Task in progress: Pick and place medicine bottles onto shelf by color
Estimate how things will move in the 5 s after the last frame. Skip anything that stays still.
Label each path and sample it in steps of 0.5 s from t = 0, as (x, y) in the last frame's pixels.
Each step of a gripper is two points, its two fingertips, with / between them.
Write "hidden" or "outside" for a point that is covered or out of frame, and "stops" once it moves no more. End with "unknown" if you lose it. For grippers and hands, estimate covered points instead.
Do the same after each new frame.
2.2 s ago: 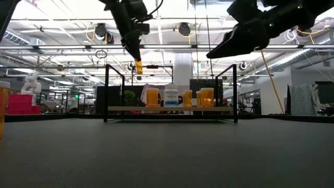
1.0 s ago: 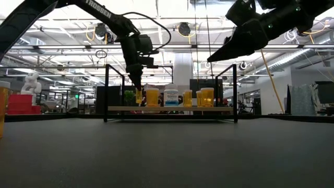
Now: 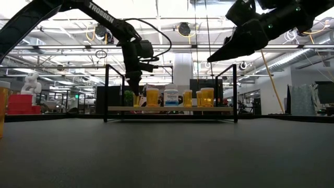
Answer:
left gripper: (137, 96)/(136, 96) (136, 96)/(135, 96) (136, 94)/(137, 93) (139, 78)/(140, 77) (138, 50)/(140, 50) (121, 29)/(115, 22) outside outside (5, 17)/(0, 10) (22, 57)/(0, 52) (27, 72)/(0, 68)
right gripper: (207, 60)/(209, 62) (207, 60)/(209, 62) (207, 60)/(209, 62) (207, 60)/(209, 62) (207, 62)/(210, 64) (210, 64)/(212, 66) (209, 53)/(213, 46) (209, 45)/(214, 34) (209, 38)/(216, 26) (210, 42)/(217, 31) (210, 42)/(217, 31)

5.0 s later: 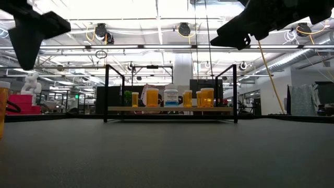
small amber pill bottle: (1, 110) (1, 110) (1, 110) (2, 109) (2, 109) (28, 83) (75, 51) (121, 43) (131, 52) (133, 64) (135, 76)
left gripper: (27, 72)/(0, 68) (24, 92)/(0, 89) (20, 94)/(0, 91) (12, 94)/(0, 92) (12, 96)/(0, 94) (38, 74)/(23, 70) (84, 46)/(67, 41) (127, 38)/(118, 36) (134, 48)/(129, 47) (135, 61)/(132, 60) (136, 73)/(134, 72)
right gripper: (210, 42)/(217, 31) (210, 43)/(217, 31) (210, 43)/(217, 31) (210, 43)/(217, 31) (210, 43)/(217, 31) (210, 43)/(217, 31) (210, 43)/(217, 32) (211, 45)/(218, 35) (210, 46)/(217, 37) (209, 47)/(215, 40) (209, 49)/(214, 43)

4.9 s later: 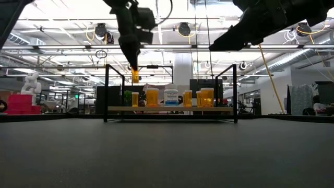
small amber pill bottle: (135, 74) (134, 84) (134, 95) (135, 97) stops
left gripper: (136, 70)/(134, 70) (135, 81)/(133, 80) (134, 91)/(133, 90) (135, 93)/(134, 92) (135, 93)/(133, 92) (135, 93)/(135, 92) (136, 69)/(135, 68) (140, 30)/(139, 29) (131, 31)/(130, 28) (123, 49)/(123, 47) (117, 68)/(118, 65)
right gripper: (209, 49)/(214, 42) (209, 50)/(213, 47) (210, 51)/(212, 53) (210, 51)/(212, 53) (210, 51)/(212, 53) (210, 51)/(212, 53) (209, 48)/(211, 50) (221, 25)/(227, 19) (234, 27)/(236, 29) (237, 43)/(239, 45) (242, 59)/(244, 62)

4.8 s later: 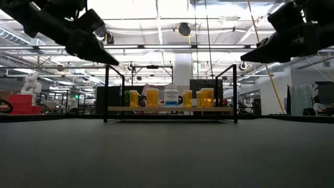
left gripper: (118, 65)/(119, 63) (115, 71)/(116, 69) (102, 64)/(103, 61) (94, 64)/(95, 61) (92, 63)/(92, 61) (87, 63)/(88, 61) (76, 44)/(77, 42) (74, 41)/(75, 39) stops
right gripper: (240, 57)/(242, 60) (245, 63)/(247, 65) (248, 55)/(249, 58) (251, 52)/(253, 55) (257, 46)/(258, 49) (262, 41)/(263, 44) stops

